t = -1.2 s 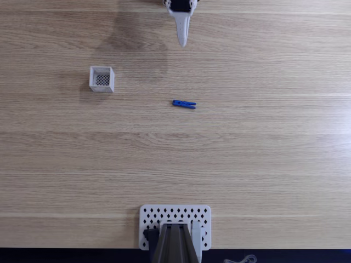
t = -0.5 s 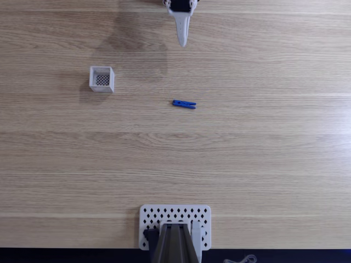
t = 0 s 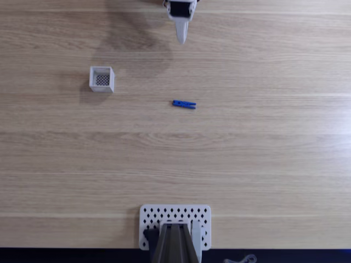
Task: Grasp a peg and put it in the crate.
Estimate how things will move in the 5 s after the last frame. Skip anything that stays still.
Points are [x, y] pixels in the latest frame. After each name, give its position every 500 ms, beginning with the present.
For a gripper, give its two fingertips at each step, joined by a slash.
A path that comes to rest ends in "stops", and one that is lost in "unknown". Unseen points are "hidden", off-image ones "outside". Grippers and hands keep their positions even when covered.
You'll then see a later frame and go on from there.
blue clothes peg: [184, 104] [184, 104] [184, 104] [184, 104] [185, 102] [165, 95] [141, 86] [117, 78] [96, 71] [93, 71] [95, 73]
gripper: [185, 42]/[185, 42] [185, 50]/[185, 50] [188, 82]/[188, 82] [189, 95]/[187, 105] [188, 96]/[187, 105] [190, 95]/[189, 98] [179, 86]/[181, 87] [121, 77]/[124, 78] [95, 68]/[97, 69] [99, 70]/[102, 72] [99, 71]/[109, 78]

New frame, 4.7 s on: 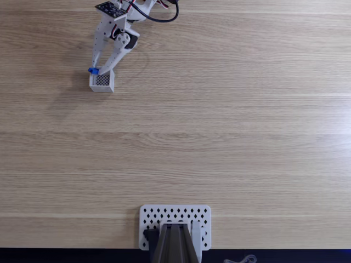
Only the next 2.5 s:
blue clothes peg: [94, 71] [96, 74] [98, 77] [100, 79] stops
gripper: [99, 70]/[102, 72] [99, 71]/[110, 79] [121, 74]/[121, 74] [183, 57]/[183, 57] [189, 48]/[189, 48] [187, 48]/[187, 48]

